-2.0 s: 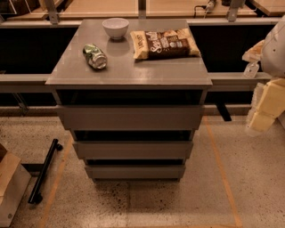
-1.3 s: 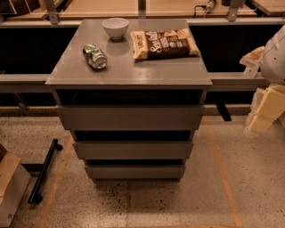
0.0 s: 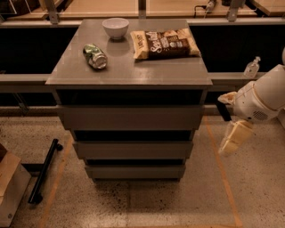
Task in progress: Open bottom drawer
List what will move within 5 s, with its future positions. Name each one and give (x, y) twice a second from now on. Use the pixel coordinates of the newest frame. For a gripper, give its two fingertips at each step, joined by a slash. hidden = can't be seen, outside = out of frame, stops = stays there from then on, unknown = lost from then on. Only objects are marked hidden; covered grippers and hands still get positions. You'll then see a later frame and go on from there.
robot gripper with yellow fingers: (218, 99)/(221, 154) (204, 114)/(204, 165) (190, 127)/(189, 174) (182, 137)/(179, 181) (174, 142)/(170, 183) (166, 149)/(162, 187) (163, 157)/(158, 191) (162, 160)/(157, 193) (161, 164)/(155, 195) (164, 166)/(157, 196) (166, 166)/(159, 194)

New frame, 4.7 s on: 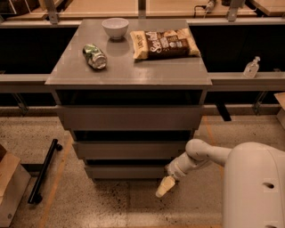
gray bottom drawer: (135, 170) (135, 170) (135, 170) (135, 170) (135, 170) (135, 170) (135, 170) (134, 170) (134, 174) (134, 181) (134, 185)
robot gripper with yellow fingers: (165, 167)/(158, 196) (166, 165)/(159, 194) (166, 164)/(159, 192) (167, 163)/(160, 190) (167, 163)/(159, 189) (167, 163)/(159, 188) (167, 162)/(158, 186) (166, 163)/(157, 183) (163, 169)/(159, 179) (161, 179)/(161, 184) (159, 186)/(161, 189)

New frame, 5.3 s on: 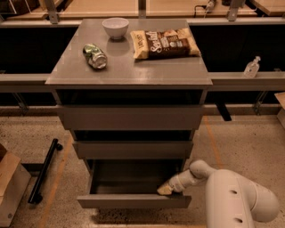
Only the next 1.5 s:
gray bottom drawer: (134, 186) (134, 188) (134, 191) (134, 191)
robot gripper with yellow fingers: (158, 189)/(159, 192) (161, 194)/(160, 198) (166, 190)/(159, 203) (170, 184)/(159, 205)

